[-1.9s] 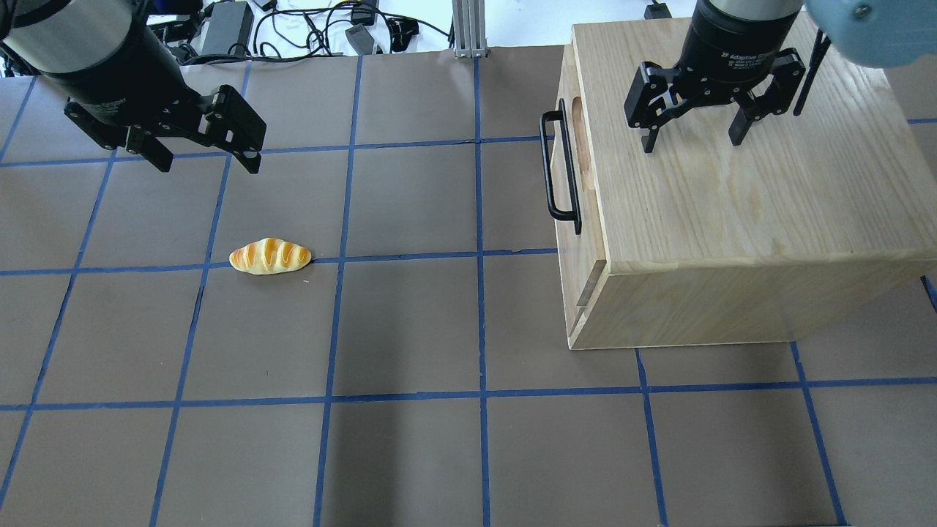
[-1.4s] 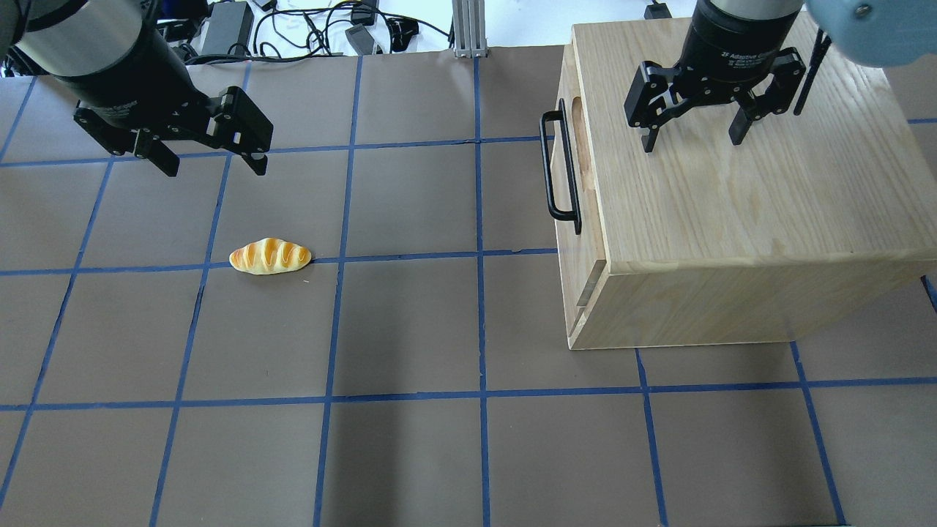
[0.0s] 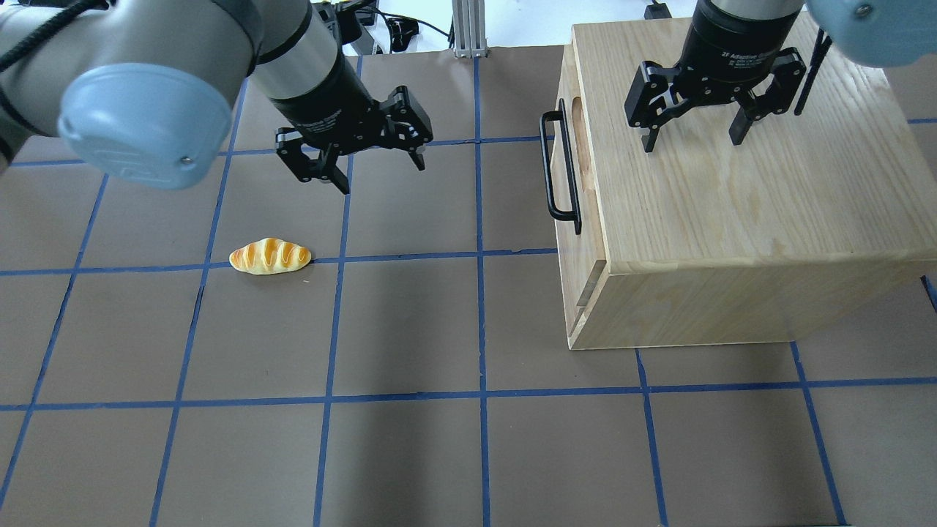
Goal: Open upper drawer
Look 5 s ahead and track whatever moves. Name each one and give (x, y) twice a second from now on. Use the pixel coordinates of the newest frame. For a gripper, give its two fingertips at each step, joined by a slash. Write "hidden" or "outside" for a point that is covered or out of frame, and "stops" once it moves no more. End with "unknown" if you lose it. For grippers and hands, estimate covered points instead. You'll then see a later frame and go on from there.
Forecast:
wooden upper drawer with black handle: (693, 173) (693, 173) (693, 173) (693, 173) (693, 173) (693, 173) (690, 173) (684, 173) (677, 173) (669, 173) (660, 174)
left gripper: (346, 190)/(420, 167) (432, 186)/(500, 157) (473, 183)/(536, 147) (491, 185)/(552, 150) (493, 187)/(556, 155) (491, 188)/(555, 161) (487, 188)/(553, 166) (481, 187)/(546, 167) (475, 185)/(540, 168) (468, 186)/(532, 171) (460, 188)/(525, 174)

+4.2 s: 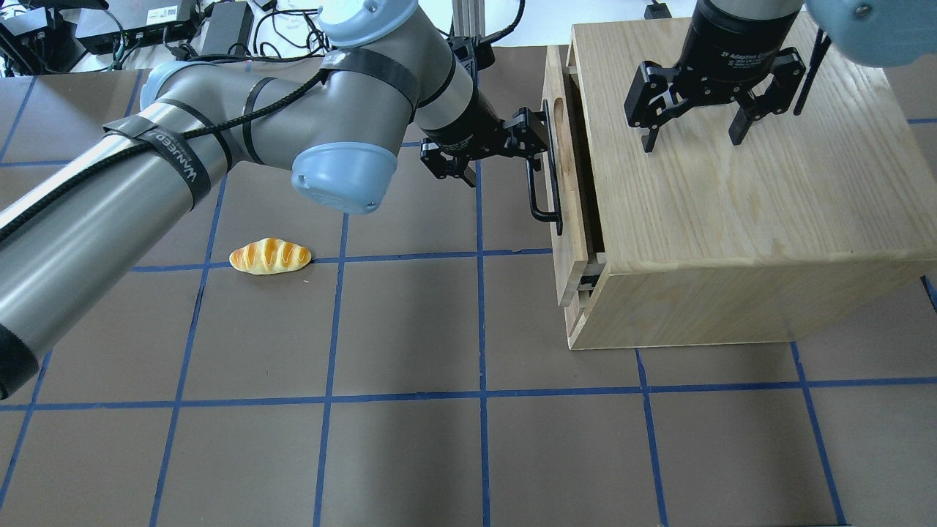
wooden upper drawer with black handle: (675, 173) (666, 173) (657, 174) (643, 174) (625, 174) (610, 175) (595, 176) (584, 176) (575, 176) (565, 177) (553, 177)
left gripper: (473, 184)/(537, 168) (465, 187)/(529, 172) (457, 189)/(522, 176) (444, 190)/(507, 178) (426, 190)/(487, 180) (409, 185)/(471, 177) (399, 193)/(459, 188) (388, 185)/(447, 183) (378, 182)/(437, 183) (370, 178)/(427, 181) (345, 171)/(403, 177)

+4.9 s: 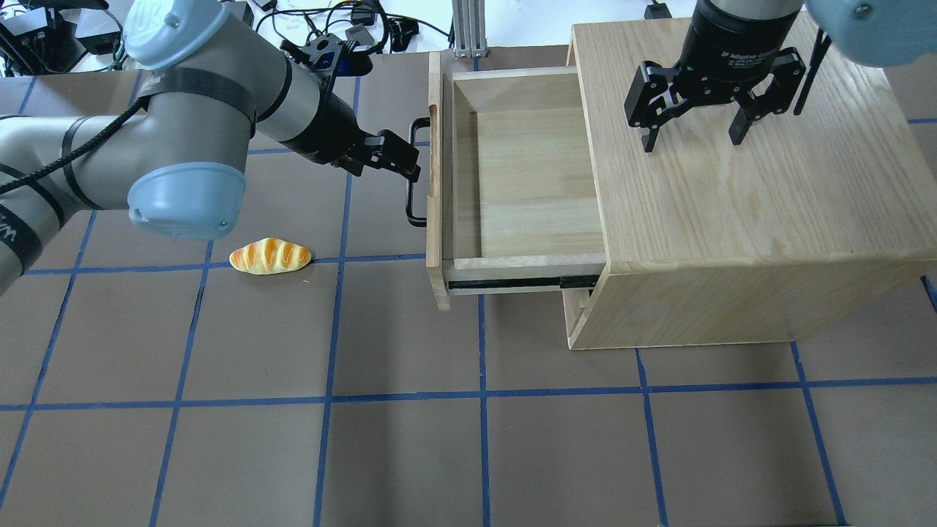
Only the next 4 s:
left gripper: (359, 174)/(414, 180) (309, 161)/(371, 167) (260, 149)/(328, 154) (212, 136)/(285, 142) (186, 134)/(265, 136) (161, 133)/(245, 131) (151, 137)/(239, 131) (154, 145)/(240, 140) (154, 149)/(240, 145)

